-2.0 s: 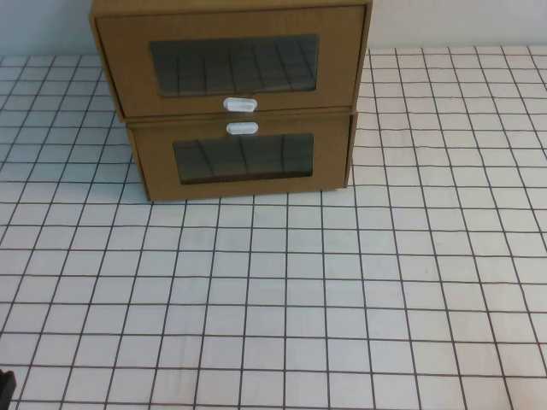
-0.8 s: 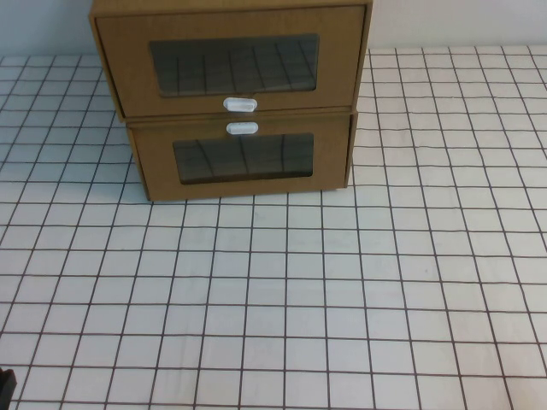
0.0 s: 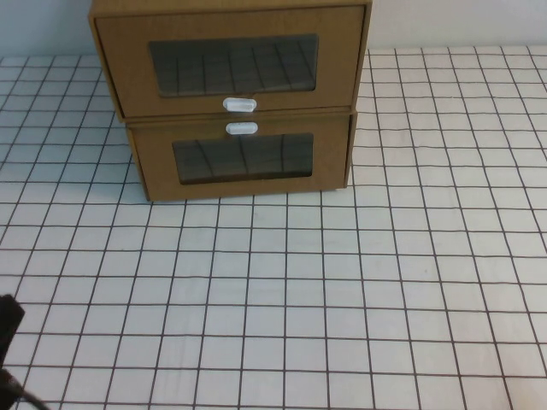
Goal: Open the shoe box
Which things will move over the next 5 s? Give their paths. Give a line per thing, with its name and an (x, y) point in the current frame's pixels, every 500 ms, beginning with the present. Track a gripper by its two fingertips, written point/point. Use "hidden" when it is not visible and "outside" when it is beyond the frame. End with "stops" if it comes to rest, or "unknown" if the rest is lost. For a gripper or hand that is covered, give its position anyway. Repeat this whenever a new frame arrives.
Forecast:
brown cardboard shoe box drawer: (234, 56) (234, 56) (234, 56) (234, 56) (234, 56) (234, 56) (234, 56) (235, 57) (236, 63) (237, 67) (237, 67)
left gripper: (4, 296)/(14, 299) outside outside outside outside outside outside outside outside (148, 0)/(174, 1) (148, 0)/(174, 1)
right gripper: outside outside outside outside outside outside outside (399, 185)/(420, 163) (246, 180)/(267, 133) (233, 151)/(247, 109) (235, 138)/(245, 102)

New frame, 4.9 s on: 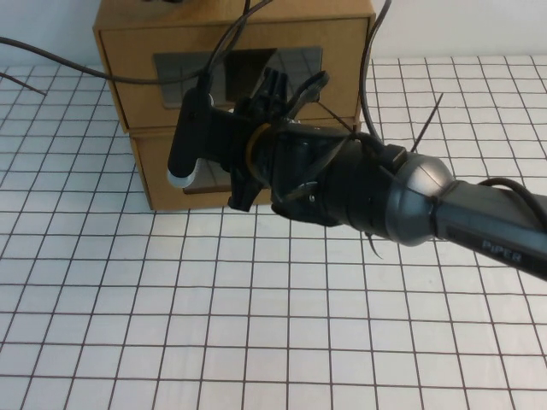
brown cardboard shoe box drawer: (237, 67) (237, 67) (237, 66) (235, 65) (234, 65) (232, 73) (230, 113) (232, 133) (230, 135) stops
right gripper: (234, 139)/(244, 102) (237, 133)/(245, 101) (236, 130)/(242, 102) (236, 126)/(241, 104) (235, 121)/(239, 104) (234, 132)/(237, 118) (236, 200)/(238, 186) (247, 236)/(251, 222) (350, 216)/(372, 183) (453, 196)/(493, 143) outside

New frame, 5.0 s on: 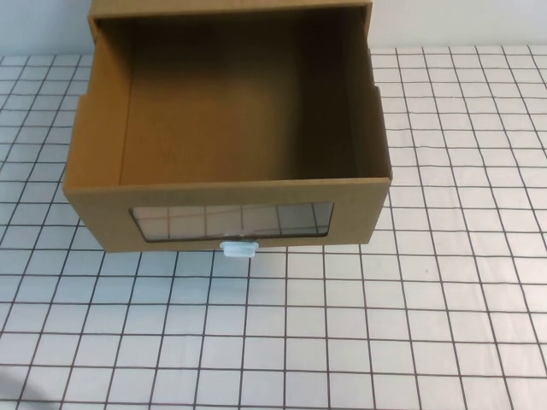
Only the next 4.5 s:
left gripper: outside outside (3, 331)/(14, 335) (16, 341)/(29, 344) (18, 342)/(31, 345) (18, 342)/(32, 345) (18, 342)/(32, 345) (12, 351)/(22, 354) (4, 362)/(11, 365) (0, 369)/(4, 372)

